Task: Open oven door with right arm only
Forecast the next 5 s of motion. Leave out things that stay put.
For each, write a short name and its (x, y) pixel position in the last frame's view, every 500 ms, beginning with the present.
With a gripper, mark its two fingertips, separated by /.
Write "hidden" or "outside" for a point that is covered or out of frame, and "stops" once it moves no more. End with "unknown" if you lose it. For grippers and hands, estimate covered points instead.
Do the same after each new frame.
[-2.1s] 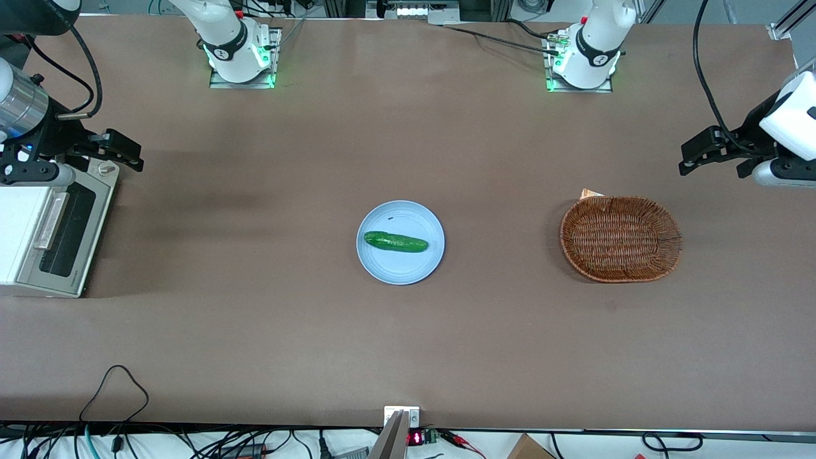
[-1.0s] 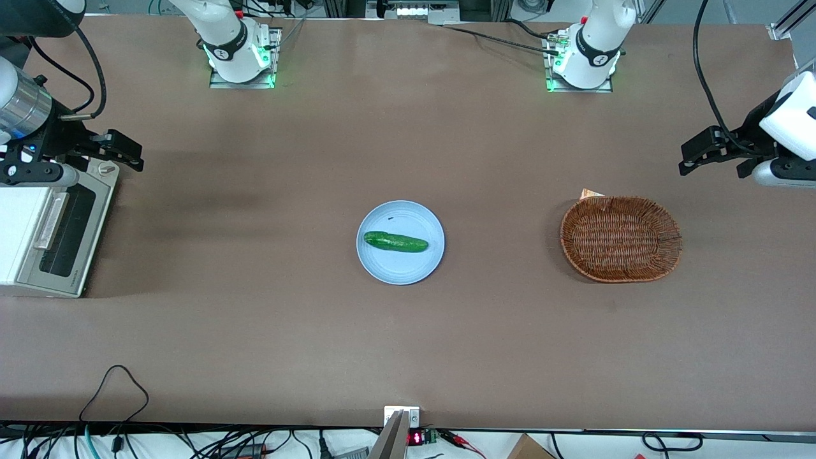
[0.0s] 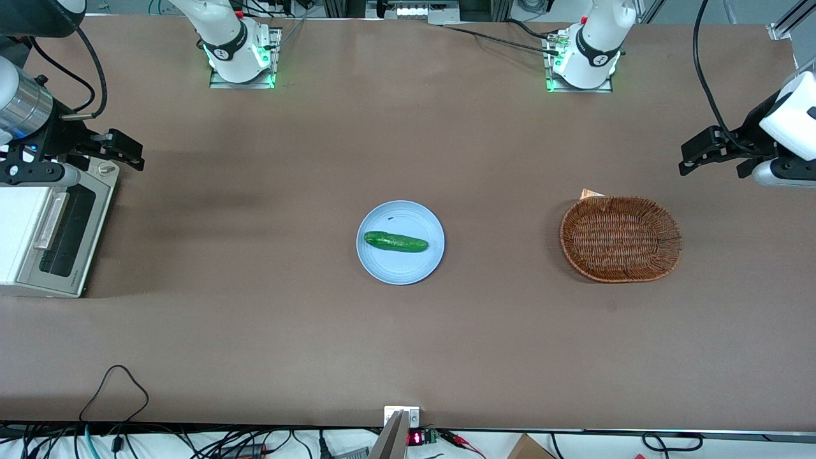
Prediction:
left gripper: (143, 168)/(143, 159) (141, 169)/(142, 160) (135, 171)/(137, 162) (125, 170)/(128, 162) (118, 173)/(122, 165) (103, 188)/(108, 178) (80, 209)/(83, 200) (56, 230)/(59, 222) (54, 231)/(57, 223) (57, 229)/(60, 222) (67, 230)/(69, 222)

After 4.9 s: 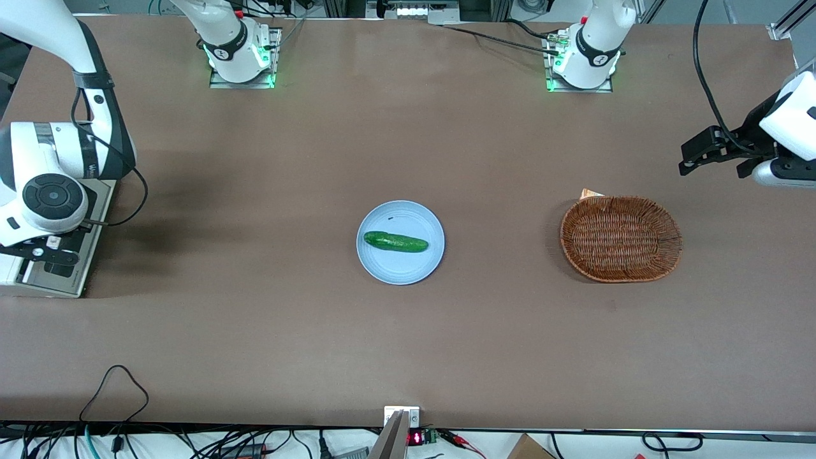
toaster oven door: (68, 232) (83, 234) (98, 236) (112, 238) (119, 240) stops
left gripper: (64, 229)/(66, 222) (89, 234)/(92, 226) (115, 238)/(117, 230) (137, 242)/(139, 234) (146, 245)/(149, 238) (150, 247)/(153, 239) (162, 251)/(165, 243) (177, 256)/(181, 248) (179, 243)/(182, 235) (156, 206)/(159, 198) (147, 186)/(149, 177)

